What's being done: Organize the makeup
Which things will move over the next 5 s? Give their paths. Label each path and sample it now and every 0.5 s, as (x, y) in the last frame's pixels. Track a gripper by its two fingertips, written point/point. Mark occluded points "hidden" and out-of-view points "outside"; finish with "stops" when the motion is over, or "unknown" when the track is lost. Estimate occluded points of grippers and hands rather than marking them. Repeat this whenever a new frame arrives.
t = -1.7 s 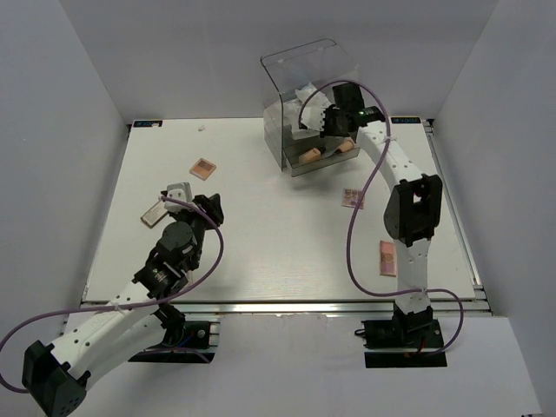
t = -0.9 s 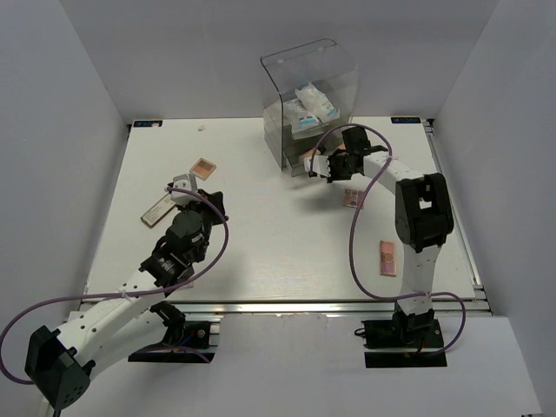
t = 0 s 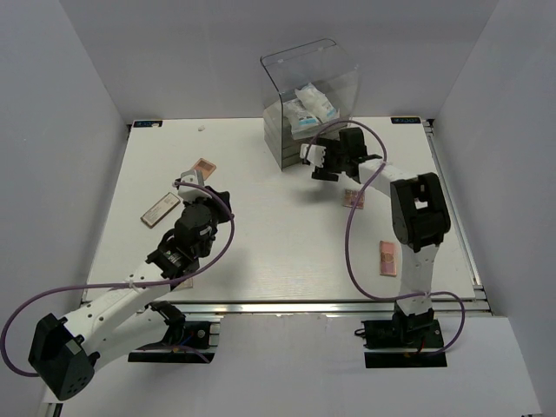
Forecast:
lower clear drawer: (308, 147) (308, 147) (308, 147) (308, 147) (308, 147) (307, 146) (308, 148) (316, 158) (318, 161) stops
robot's left gripper: (225, 192)/(227, 192) (233, 191)/(236, 190) (234, 190)/(237, 189) (236, 189)/(241, 187) (243, 177)/(248, 174) (243, 177)/(249, 174) (244, 177)/(249, 174) (242, 176)/(248, 173) (229, 186)/(247, 175) (195, 191)/(214, 175) (193, 178)/(212, 164)
robot's right gripper: (321, 171)/(325, 149) (314, 162)/(326, 146) (309, 159)/(320, 160) (307, 151)/(315, 159) (309, 149)/(314, 155) (310, 149)/(312, 151) (311, 149)/(311, 150) (320, 164)/(320, 164) (317, 170)/(325, 179) (321, 175)/(335, 177) (328, 175)/(344, 167)

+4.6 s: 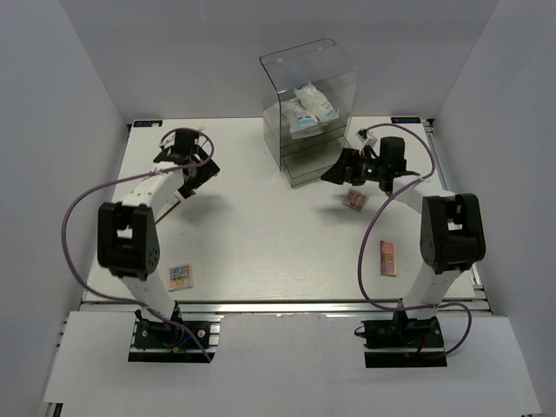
robot's left gripper: (194, 191)/(214, 175) (192, 178)/(211, 164) (192, 175)/(210, 159) (189, 180)/(207, 167) (188, 180)/(206, 168) (186, 181)/(206, 169) (186, 182)/(205, 171) (190, 184)/(207, 174) (253, 190)/(273, 188) (297, 149)/(317, 156) (298, 150)/(318, 155)
robot's right gripper: (322, 177)/(336, 177) (328, 175)/(344, 166) (328, 182)/(343, 173) (327, 181)/(342, 174) (327, 180)/(342, 172) (327, 180)/(342, 172) (327, 180)/(342, 173) (329, 180)/(345, 170) (353, 169)/(353, 169) (360, 169)/(360, 169) (359, 179)/(368, 173)

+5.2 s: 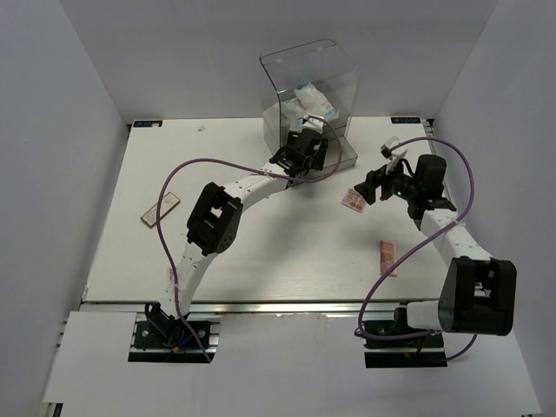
square pink eyeshadow palette with round pans: (355, 201) (355, 201) (355, 201) (354, 200) (352, 196) (336, 158) (328, 149) (328, 159) stops
square multicolour glitter palette: (181, 277) (181, 277) (181, 277) (181, 277) (181, 277) (181, 277) (181, 277) (181, 277) (181, 276) (182, 274) (184, 259)
robot's left gripper: (296, 152)/(317, 156) (294, 153)/(319, 157) (284, 155)/(310, 156) (202, 179)/(227, 166) (174, 225)/(195, 205) (169, 256)/(186, 232) (174, 267)/(189, 242) (174, 279)/(189, 253) (183, 289)/(189, 262) (183, 286)/(185, 261) (180, 280)/(184, 257)
robot's right gripper: (355, 186)/(373, 173) (356, 195)/(373, 180) (349, 199)/(362, 182) (349, 208)/(361, 192) (351, 209)/(360, 195) (332, 153)/(346, 143) (321, 151)/(341, 144) (324, 151)/(344, 142) (329, 161)/(349, 153) (334, 165)/(354, 158) (338, 166)/(358, 159)

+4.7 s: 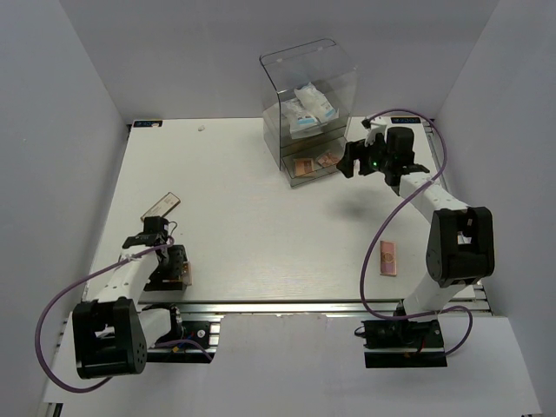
square multicolour glitter palette: (182, 275) (186, 244) (252, 222) (334, 203) (347, 204) (347, 205) (345, 207) (342, 208) (339, 206) (332, 195) (315, 167)
robot's left gripper: (183, 286)/(185, 263) (179, 257)/(185, 234) (251, 211)/(264, 193) (305, 179)/(310, 176) (281, 185)/(298, 178) (221, 192)/(244, 179) (180, 201)/(206, 187) (174, 207)/(199, 193) (166, 210)/(192, 196) (153, 215)/(178, 201) (144, 221)/(169, 206)
robot's right gripper: (338, 165)/(358, 158) (338, 163)/(359, 156) (341, 162)/(362, 155) (360, 161)/(383, 156) (352, 187)/(372, 178) (343, 207)/(359, 194) (338, 210)/(352, 196) (333, 214)/(347, 202) (334, 217)/(348, 201) (332, 213)/(344, 200) (307, 156)/(322, 145)

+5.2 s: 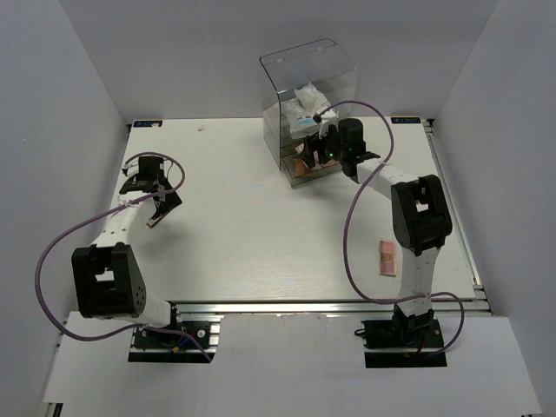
square multicolour glitter palette: (307, 153) (302, 167) (301, 167) (301, 167) (301, 167) (301, 167) (301, 167) (301, 167) hidden (301, 167) (301, 167)
long beige palette: (160, 209) (160, 209) (160, 209) (160, 209) (164, 213) (198, 204) (248, 186) (298, 168) (312, 162) stops
robot's left gripper: (144, 222)/(169, 208) (143, 217)/(168, 205) (147, 200)/(172, 201) (152, 199)/(175, 201) (159, 213)/(176, 214) (177, 213)/(193, 213) (259, 175)/(272, 185) (307, 148)/(316, 161) (305, 143)/(318, 164) (294, 135)/(315, 152) (233, 157)/(263, 163)
robot's right gripper: (300, 155)/(315, 145) (296, 162)/(313, 150) (312, 165)/(328, 153) (317, 175)/(334, 164) (323, 172)/(340, 161) (329, 168)/(346, 156) (363, 164)/(363, 164) (374, 168)/(374, 168) (361, 186)/(378, 174) (360, 219)/(376, 204) (368, 245)/(391, 239)

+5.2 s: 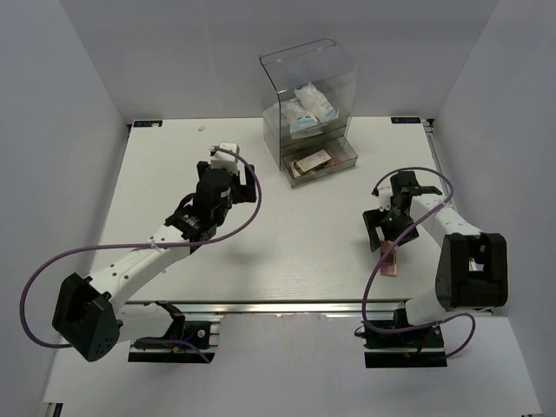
lower clear drawer: (318, 162) (318, 162) (318, 162) (318, 162) (318, 162) (318, 162) (318, 162) (313, 155) (308, 147) stops
long pink blush palette: (388, 258) (389, 259) (379, 231) (349, 180) (326, 158) (325, 159) (324, 159) hidden hidden hidden hidden
robot's left gripper: (222, 176)/(252, 179) (215, 179)/(245, 179) (212, 179)/(242, 179) (211, 182)/(241, 181) (204, 184)/(235, 182) (205, 185)/(235, 183) (205, 186)/(235, 184) (204, 188)/(234, 186) (204, 188)/(234, 187) (204, 188)/(234, 185) (209, 180)/(239, 177)
robot's right gripper: (373, 250)/(397, 245) (376, 257)/(398, 253) (373, 248)/(387, 244) (339, 157)/(346, 144) (326, 154)/(325, 140) (323, 154)/(322, 137) (326, 178)/(326, 178) (316, 171)/(316, 171) (313, 153)/(313, 153) (317, 174)/(321, 167) (334, 154)/(351, 137)

